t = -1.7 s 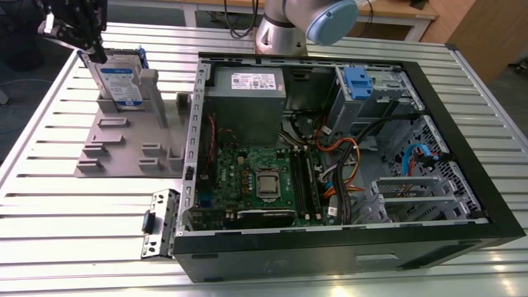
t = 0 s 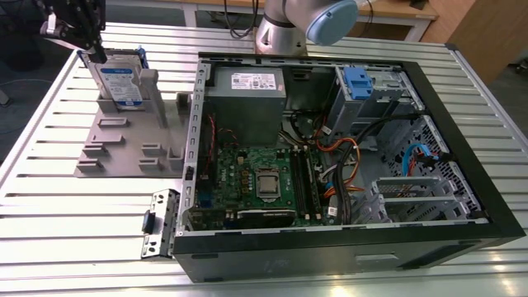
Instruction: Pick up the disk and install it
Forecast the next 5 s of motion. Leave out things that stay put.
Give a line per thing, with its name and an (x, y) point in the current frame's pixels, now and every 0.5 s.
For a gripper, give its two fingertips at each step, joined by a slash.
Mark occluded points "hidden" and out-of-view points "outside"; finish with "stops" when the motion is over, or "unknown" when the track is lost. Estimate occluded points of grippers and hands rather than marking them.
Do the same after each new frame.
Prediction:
gripper: (103, 63)/(103, 63) (103, 63)/(103, 63) (103, 63)/(103, 63) (103, 62)/(102, 65) (106, 57)/(99, 69) (107, 56)/(98, 70) (107, 56)/(98, 70) (107, 55)/(99, 69) (108, 54)/(99, 68) stops

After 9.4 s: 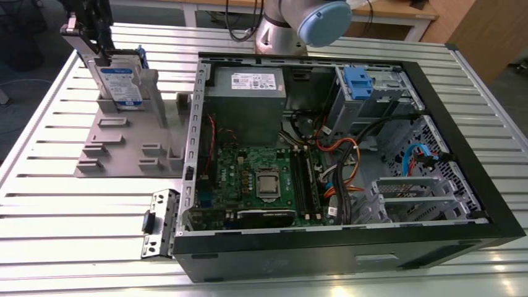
gripper: (113, 55)/(108, 67) (115, 59)/(109, 71) (115, 63)/(109, 75) (116, 64)/(110, 77) (116, 64)/(110, 77) (116, 65)/(111, 77) (115, 67)/(111, 76) (115, 67)/(112, 76) (115, 66)/(111, 75) stops

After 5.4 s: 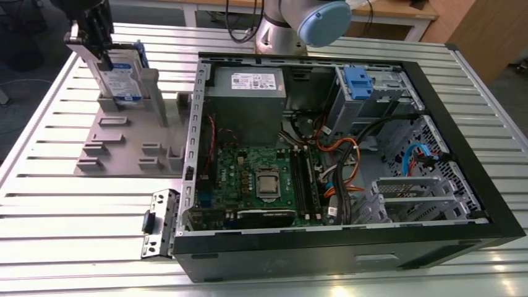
hard disk in blue caddy: (119, 73) (118, 72) (117, 70) (116, 68) (115, 66) (115, 64) (114, 62) (113, 60) (113, 58) (112, 56) (111, 54)
gripper: (113, 62)/(109, 71) (113, 60)/(108, 69) (112, 58)/(108, 67) (111, 56)/(107, 65) (110, 54)/(106, 63) (109, 52)/(105, 61) (108, 50)/(104, 59) (107, 48)/(103, 57) (106, 46)/(102, 55) (105, 44)/(101, 53) (105, 42)/(100, 51)

